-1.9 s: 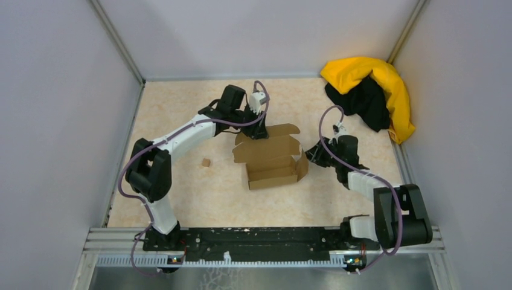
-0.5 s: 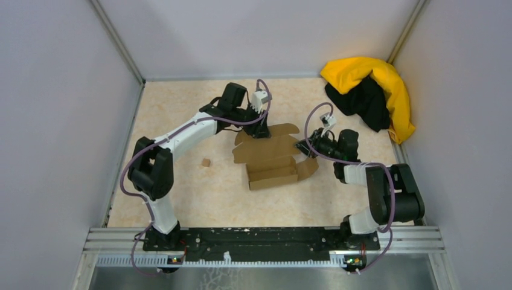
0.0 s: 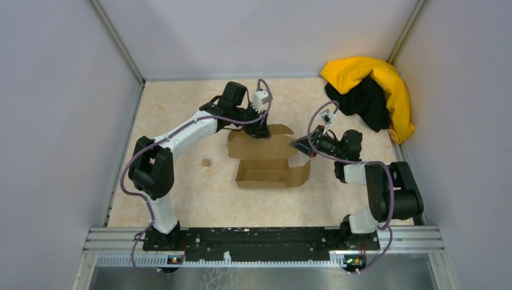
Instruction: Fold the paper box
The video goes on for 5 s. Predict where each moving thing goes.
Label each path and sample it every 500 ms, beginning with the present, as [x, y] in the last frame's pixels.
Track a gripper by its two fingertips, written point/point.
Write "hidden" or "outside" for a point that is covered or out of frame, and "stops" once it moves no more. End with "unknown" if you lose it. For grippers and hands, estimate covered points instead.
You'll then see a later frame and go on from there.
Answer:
brown cardboard box: [265, 158] [258, 163] [256, 168] [257, 166] [263, 165] [267, 166] [267, 166] [266, 166] [266, 167] stops
robot's left gripper: [266, 131]/[270, 136] [266, 130]/[270, 136] [268, 130]/[271, 136] [262, 126]/[266, 132] [260, 126]/[264, 132] [260, 127]/[264, 132] [252, 121]/[257, 126] [244, 130]/[250, 132] [243, 132]/[249, 134] [243, 133]/[250, 136] [244, 127]/[250, 130]
robot's right gripper: [290, 142]/[290, 142] [284, 148]/[284, 148] [278, 154]/[278, 153] [277, 151]/[277, 151] [284, 144]/[284, 140] [293, 120]/[303, 120] [316, 140]/[321, 141] [300, 153]/[305, 153] [296, 150]/[301, 150] [295, 153]/[299, 152] [294, 156]/[298, 155]

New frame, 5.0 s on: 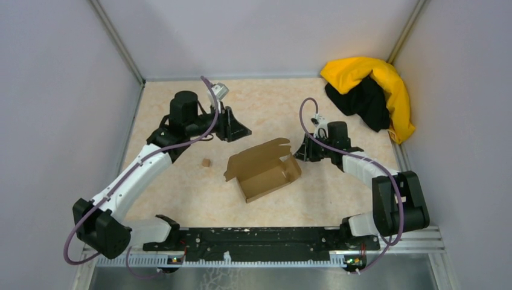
brown cardboard box: [262, 169] [262, 169] [257, 159] [252, 156] [252, 156] [251, 156] [250, 155] stops
robot's left gripper: [246, 128]/[251, 131] [259, 149]/[262, 152] [259, 151]/[263, 154] [258, 151]/[262, 153] [244, 143]/[247, 144] [231, 144]/[233, 144] [229, 147]/[229, 147] stops
robot's right gripper: [294, 156]/[298, 155] [293, 156]/[298, 156] [293, 156]/[297, 155] [287, 158]/[293, 157] [286, 155]/[293, 155] [261, 153]/[267, 150] [240, 164]/[244, 161] [234, 164]/[239, 162] [235, 168]/[240, 165] [240, 185]/[245, 182] [253, 190]/[258, 187]

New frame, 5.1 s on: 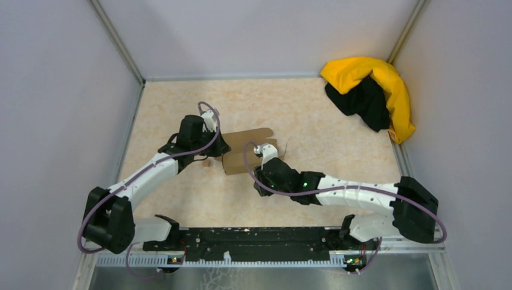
brown cardboard box: [250, 151] [250, 152] [251, 153] [253, 159] [256, 165] [257, 169] [259, 172] [260, 173] [256, 172] [262, 163] [267, 153]
robot's left gripper: [230, 148]/[230, 148] [232, 151]/[232, 151] [235, 154]/[235, 154] [242, 162]/[242, 162] [249, 170]/[249, 170] [256, 169]/[256, 169] [263, 172]/[263, 172] [270, 172]/[270, 172] [273, 175]/[273, 175] [276, 171]/[276, 171] [274, 171]/[274, 171]
robot's right gripper: [255, 184]/[260, 182] [262, 173]/[267, 171] [252, 186]/[257, 184] [261, 204]/[263, 203] [272, 198]/[273, 198] [267, 189]/[268, 190] [267, 190]/[267, 190] [263, 192]/[264, 192] [260, 195]/[260, 196] [268, 183]/[268, 184] [289, 165]/[289, 167]

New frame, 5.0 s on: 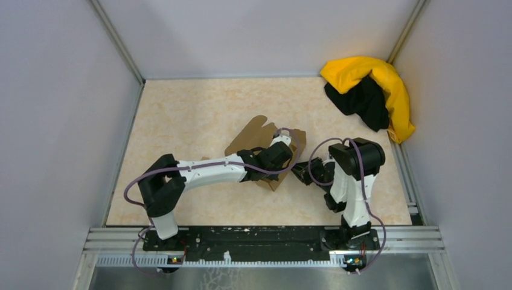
brown cardboard box: [267, 152] [269, 152] [275, 156] [282, 160] [282, 160] [282, 160] [281, 161] [279, 164] [274, 164] [270, 165] [267, 166]
robot's left gripper: [274, 171]/[274, 171] [272, 173]/[272, 173] [271, 175]/[271, 175] [274, 178]/[274, 178] [274, 169]/[274, 169] [265, 172]/[265, 172] [251, 175]/[251, 175] [247, 173]/[247, 173] [242, 164]/[242, 164] [245, 160]/[245, 160] [246, 160]/[249, 160]
robot's right gripper: [290, 165]/[291, 166] [308, 158]/[309, 160] [323, 120]/[327, 123] [323, 137]/[328, 140] [323, 134]/[328, 137] [315, 129]/[318, 131] [301, 130]/[304, 131] [302, 146]/[305, 147] [302, 151]/[305, 151] [300, 153]/[303, 153] [297, 157]/[300, 157]

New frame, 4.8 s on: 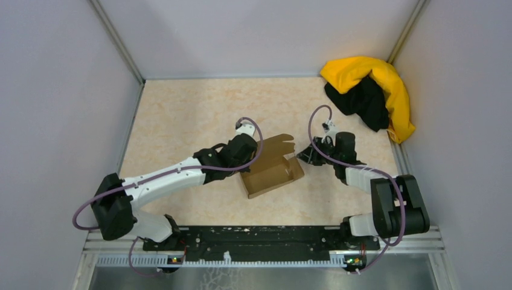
robot's left gripper: [246, 160]/[246, 160] [244, 152]/[250, 154] [246, 137]/[258, 144] [249, 144]/[259, 152] [252, 145]/[255, 147] stops
robot's right gripper: [297, 155]/[300, 155] [297, 157]/[300, 157] [296, 157]/[299, 157] [296, 158]/[298, 158] [294, 158]/[297, 158] [289, 162]/[292, 162] [288, 163]/[291, 163] [291, 159]/[297, 158] [296, 154]/[301, 154] [301, 158]/[307, 159] [296, 165]/[300, 165]

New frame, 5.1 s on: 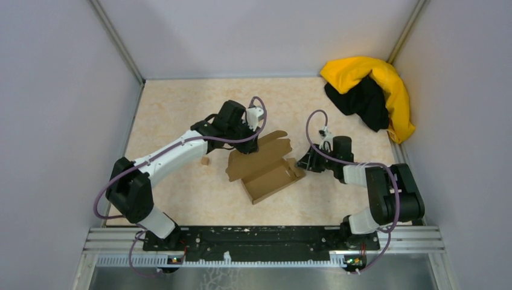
robot's right gripper: [295, 164]/[300, 165] [293, 161]/[297, 162] [291, 161]/[294, 162] [287, 166]/[292, 167] [288, 166]/[294, 166] [286, 170]/[293, 168] [286, 173]/[293, 171] [287, 173]/[294, 171] [291, 176]/[295, 175] [294, 173]/[295, 173] [293, 172]/[294, 172]

